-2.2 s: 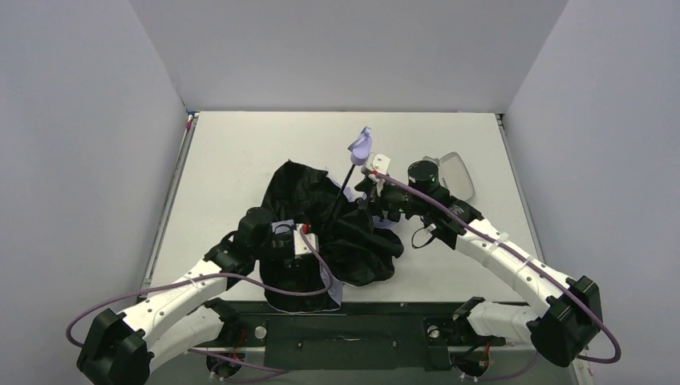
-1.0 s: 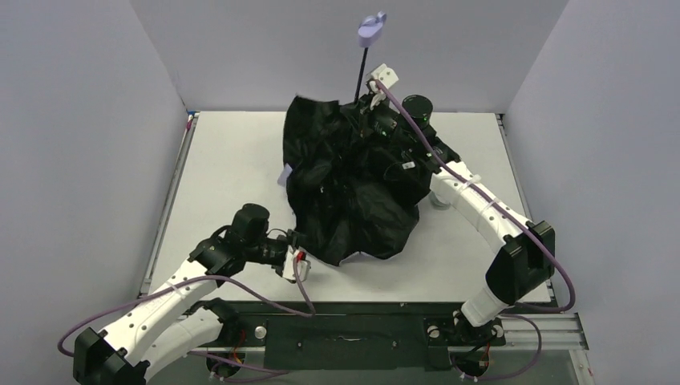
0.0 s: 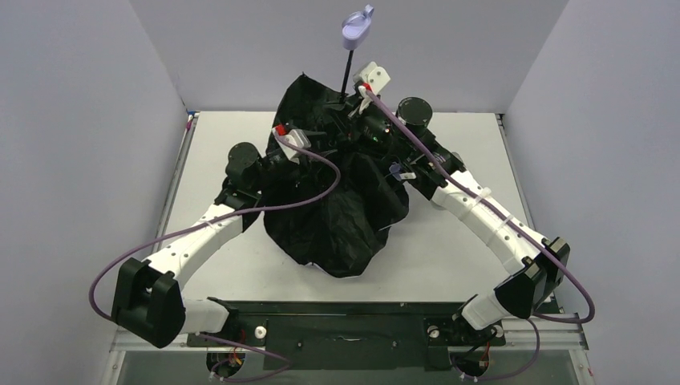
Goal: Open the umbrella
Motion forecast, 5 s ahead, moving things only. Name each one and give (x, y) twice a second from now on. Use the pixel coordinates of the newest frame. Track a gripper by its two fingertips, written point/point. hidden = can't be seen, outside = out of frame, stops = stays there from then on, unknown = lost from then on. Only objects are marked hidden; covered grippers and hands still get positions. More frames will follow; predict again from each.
lavender umbrella with black lining: (335, 172) (330, 172) (324, 167) (324, 155) (324, 166) (342, 186) (336, 190) (328, 195) (327, 191) (326, 184) (316, 172)
left gripper: (325, 134)/(336, 151) (334, 125)/(344, 138) (330, 125)/(341, 137) (331, 115)/(340, 128) (329, 123)/(338, 137) (339, 129)/(342, 150) (342, 141)/(342, 157) (332, 149)/(331, 165) (331, 149)/(331, 164) (331, 145)/(331, 158) (329, 135)/(330, 145)
right gripper: (333, 105)/(335, 115) (332, 105)/(334, 115) (334, 97)/(337, 108) (334, 81)/(338, 92) (332, 93)/(335, 104) (339, 116)/(341, 126) (336, 129)/(338, 139) (320, 129)/(322, 138) (319, 126)/(321, 135) (321, 122)/(323, 132) (335, 130)/(337, 151)

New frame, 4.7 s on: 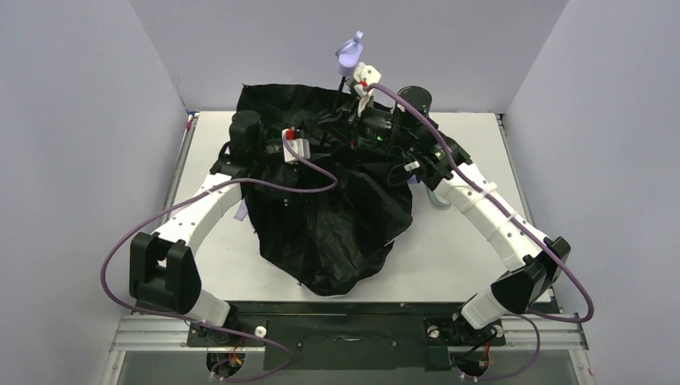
lavender umbrella with black lining: (326, 180) (306, 165) (283, 127) (265, 98) (270, 98) (273, 93) (263, 90) (248, 86) (255, 75) (257, 63) (258, 52)
left gripper: (331, 144)/(331, 155) (326, 127)/(329, 135) (302, 123)/(309, 131) (284, 121)/(293, 129) (287, 118)/(296, 126) (288, 112)/(298, 119) (282, 105)/(293, 112) (273, 94)/(284, 99) (276, 79)/(289, 84) (273, 68)/(286, 71) (273, 55)/(286, 58)
right gripper: (322, 120)/(324, 131) (347, 139)/(349, 170) (373, 137)/(362, 166) (384, 144)/(366, 174) (363, 177)/(358, 209) (369, 191)/(368, 217) (369, 189)/(368, 214) (370, 188)/(369, 212) (370, 179)/(370, 204) (369, 175)/(368, 197) (367, 168)/(366, 189)

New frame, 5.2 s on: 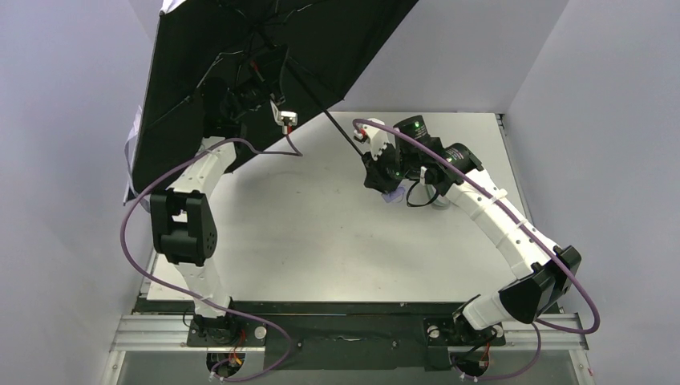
lavender umbrella with black lining: (259, 47) (268, 50) (272, 73) (275, 85) (287, 79) (336, 47) (384, 30) (429, 52) (467, 72) (464, 86) (441, 121)
left gripper: (274, 49)/(287, 52) (275, 51)/(287, 55) (269, 69)/(282, 73) (274, 86)/(288, 91) (283, 116)/(307, 118) (298, 126)/(312, 153) (288, 130)/(304, 160) (279, 142)/(296, 171) (271, 154)/(289, 183) (263, 169)/(285, 200) (265, 181)/(286, 224)
right gripper: (365, 164)/(365, 185) (366, 167)/(367, 190) (371, 185)/(369, 209) (377, 197)/(372, 221) (380, 200)/(372, 222) (385, 196)/(374, 205) (395, 191)/(384, 195) (410, 200)/(401, 206) (420, 208)/(411, 215) (398, 211)/(387, 217) (396, 215)/(386, 232)

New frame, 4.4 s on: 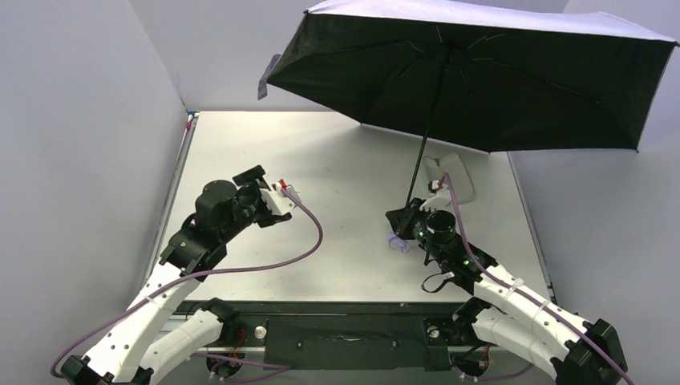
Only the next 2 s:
lavender umbrella with black lining: (467, 82) (444, 116) (421, 150) stops
left gripper: (262, 167)/(285, 197) (265, 179)/(286, 221) (267, 191)/(287, 245) (241, 177)/(271, 216) (207, 170)/(237, 189)
right gripper: (398, 211)/(387, 215) (396, 214)/(386, 230) (394, 218)/(386, 245) (412, 209)/(423, 228) (441, 208)/(491, 208)

